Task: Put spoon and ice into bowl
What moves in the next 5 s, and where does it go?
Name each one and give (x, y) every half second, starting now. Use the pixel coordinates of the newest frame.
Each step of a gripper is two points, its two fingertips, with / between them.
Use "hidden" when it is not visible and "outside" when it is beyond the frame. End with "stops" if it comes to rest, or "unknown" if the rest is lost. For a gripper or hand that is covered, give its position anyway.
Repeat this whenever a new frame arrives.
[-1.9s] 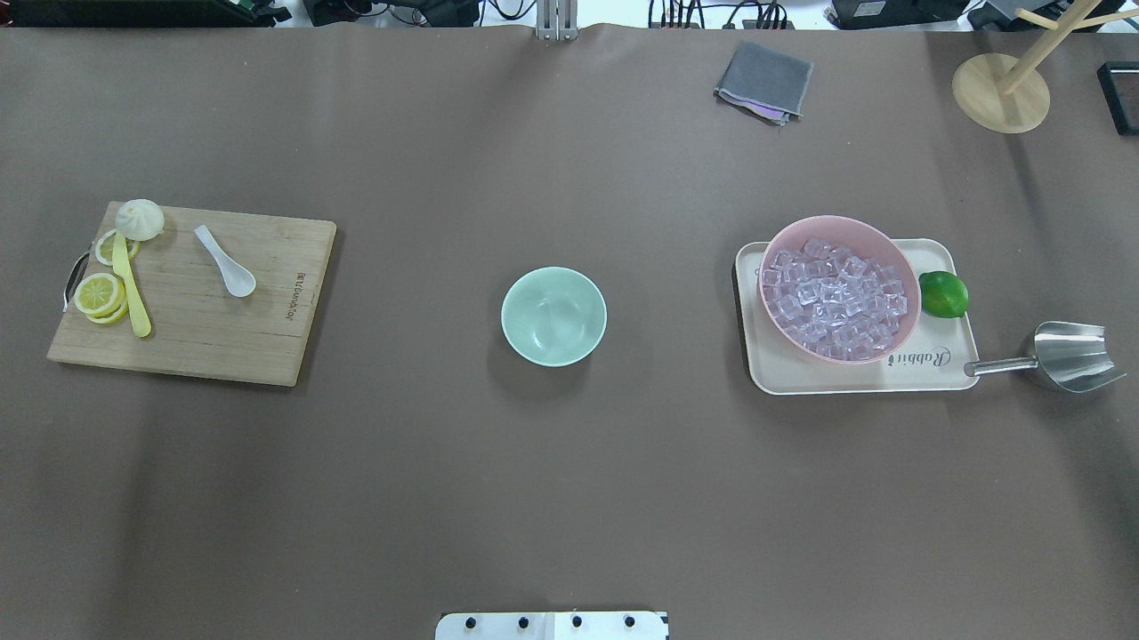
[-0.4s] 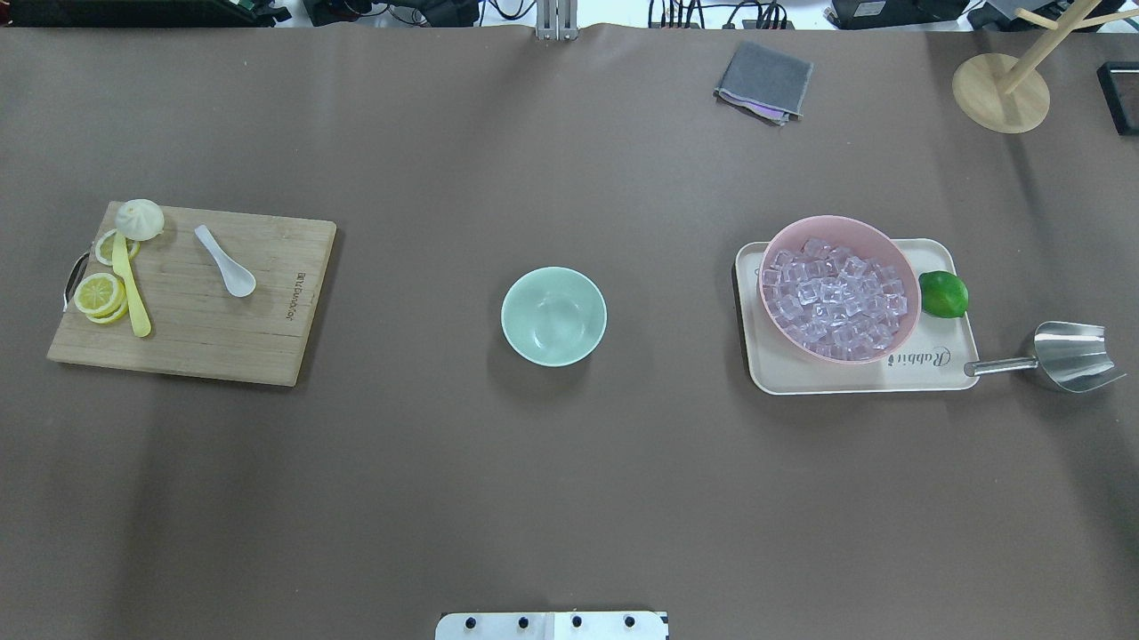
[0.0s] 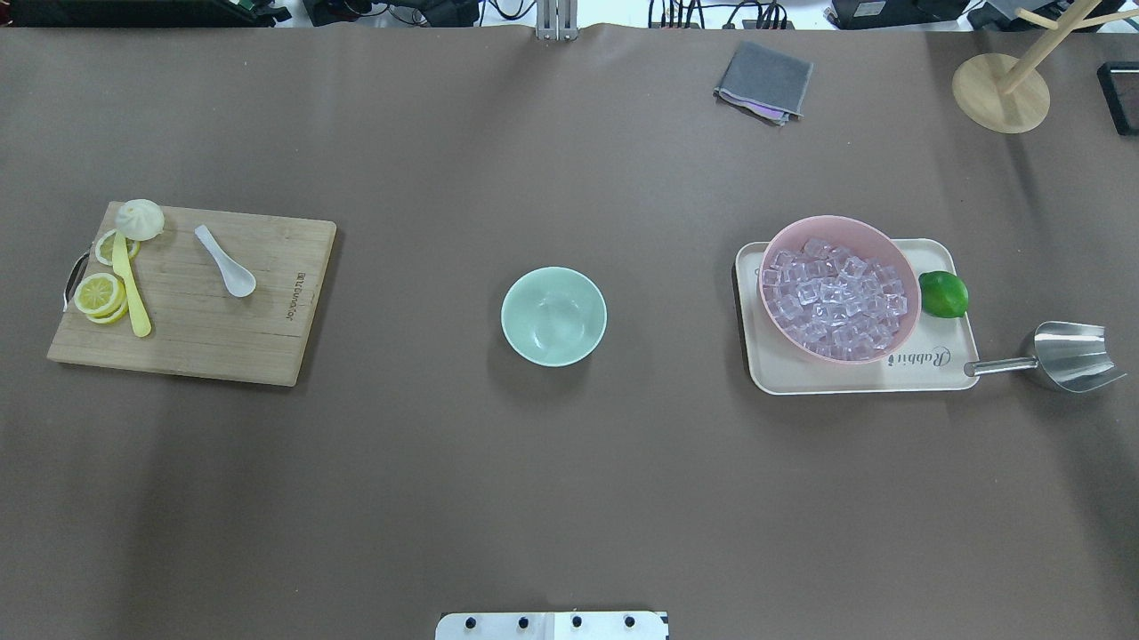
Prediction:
clear ice cube: (828, 293) (828, 293) (828, 293) (828, 293) (828, 293) (828, 293) (828, 293) (828, 296) (824, 293) (759, 280) (643, 305)
robot's left gripper: outside outside outside outside/(45, 211) (95, 225)/(163, 214) (130, 230)/(197, 219) (140, 234)/(207, 223) (139, 238)/(206, 226) (145, 243)/(212, 231) (146, 246)/(209, 232) (177, 252)/(234, 238)
robot's right gripper: outside outside (1131, 252)/outside (994, 232)/(1059, 223) (849, 265)/(913, 264) (798, 287)/(856, 288) (799, 288)/(850, 288) (809, 288)/(839, 289) (810, 287)/(830, 288) (752, 269)/(773, 271) (627, 292)/(648, 295)

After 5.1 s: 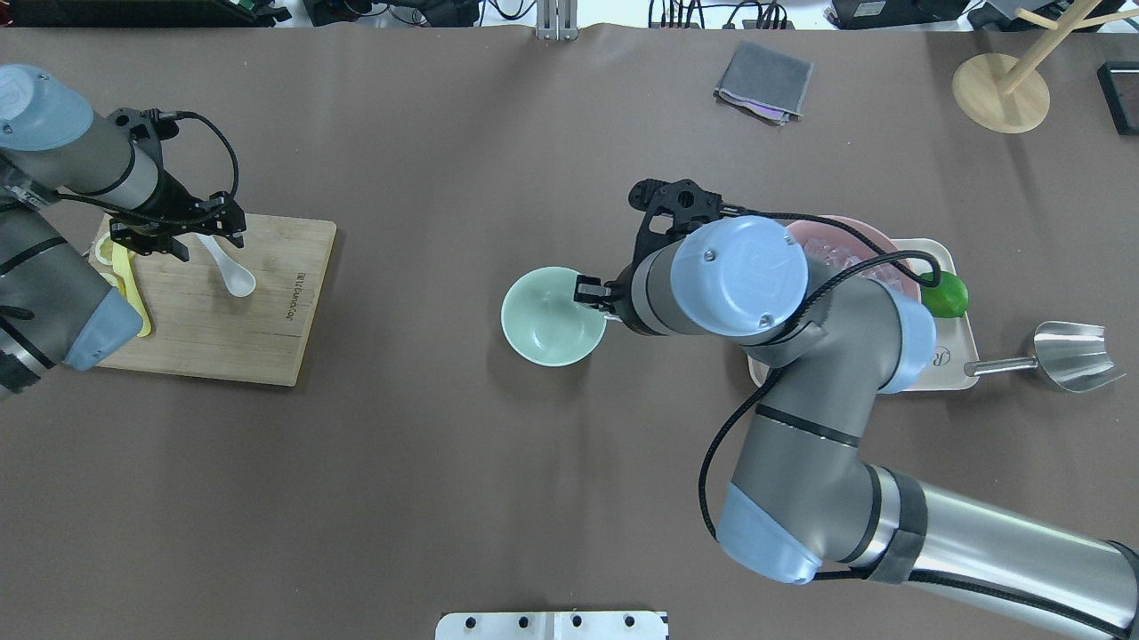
white ceramic spoon: (228, 265) (229, 266) (251, 267) (354, 242) (475, 245) (556, 289) (558, 300) stops
clear ice cube: (609, 315) hidden hidden hidden (543, 325) (543, 325) (535, 327) stops
robot's left gripper: (184, 253)/(238, 240) (201, 257)/(242, 248) (244, 246)/(248, 245) (346, 218)/(350, 216) (463, 228)/(467, 226) (542, 268)/(546, 266) (485, 283)/(532, 264) (342, 226)/(408, 206) (88, 191)/(155, 196) outside outside
robot's right gripper: (605, 302)/(626, 305) (568, 320)/(588, 324) (557, 323)/(577, 326) (548, 321)/(605, 330) (669, 296)/(740, 302) (806, 270)/(876, 268) (862, 251)/(933, 248) (959, 200)/(1028, 191) (1095, 172)/outside outside outside

